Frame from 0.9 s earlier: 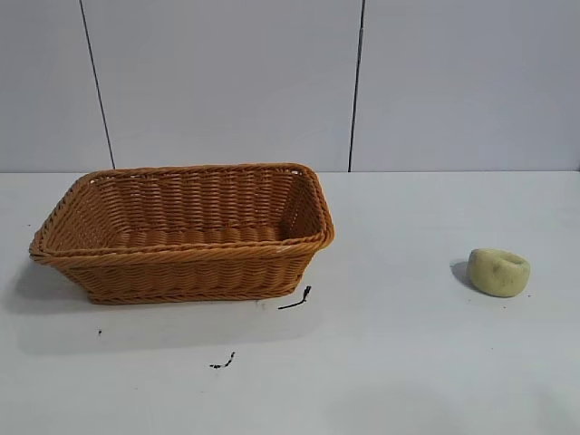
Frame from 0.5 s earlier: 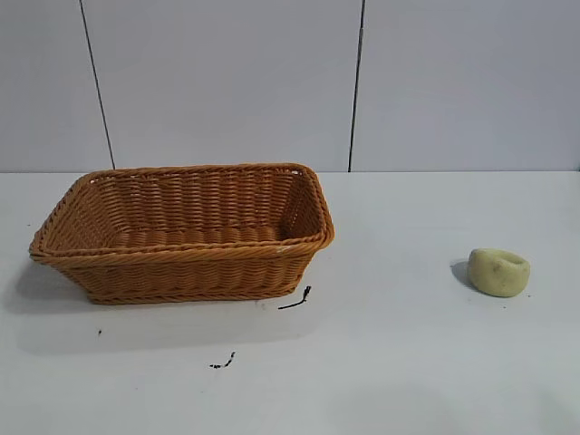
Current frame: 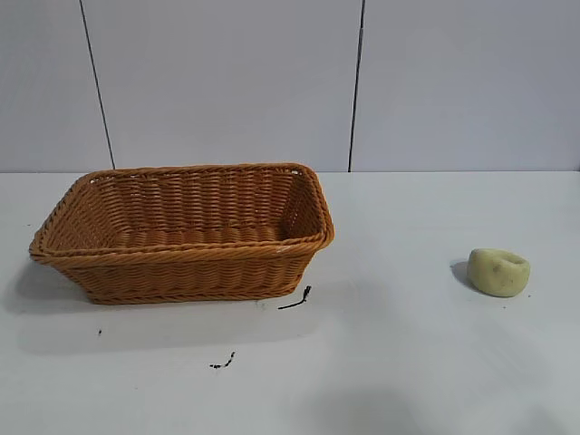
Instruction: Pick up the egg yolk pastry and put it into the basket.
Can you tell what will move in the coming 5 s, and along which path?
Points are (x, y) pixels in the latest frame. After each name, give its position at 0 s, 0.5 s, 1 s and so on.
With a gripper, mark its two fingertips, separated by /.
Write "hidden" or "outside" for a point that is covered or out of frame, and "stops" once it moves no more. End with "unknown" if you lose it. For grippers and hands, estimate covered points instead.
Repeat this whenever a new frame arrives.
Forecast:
pale yellow egg yolk pastry: (498, 272) (498, 272) (498, 272) (498, 272) (497, 271) (497, 270) (495, 272) (497, 189) (401, 88) (227, 145) (224, 208)
robot's right gripper: outside outside (501, 195)/(556, 196) (473, 252)/(524, 254) (443, 251)/(492, 250) (450, 250)/(499, 247) (465, 268)/(488, 267) (478, 191)/(485, 191) (381, 81)/(386, 81) (209, 142)/(214, 141) (204, 213)/(219, 208)

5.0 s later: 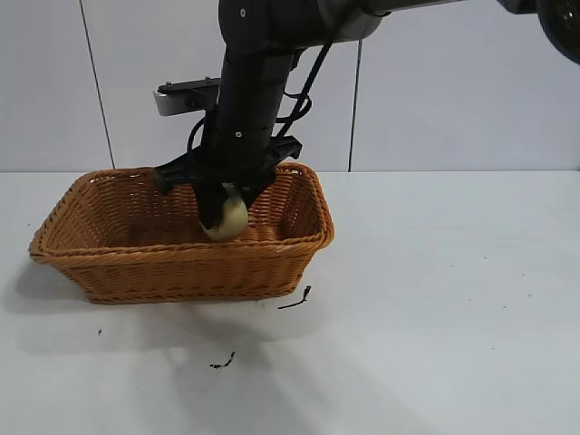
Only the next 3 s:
pale yellow egg yolk pastry: (224, 213) (222, 237) stops
robot's right gripper: (201, 214)/(222, 207) (183, 146)/(232, 136) (360, 87)/(403, 84) (470, 108)/(517, 108) (516, 79)/(570, 80) outside outside

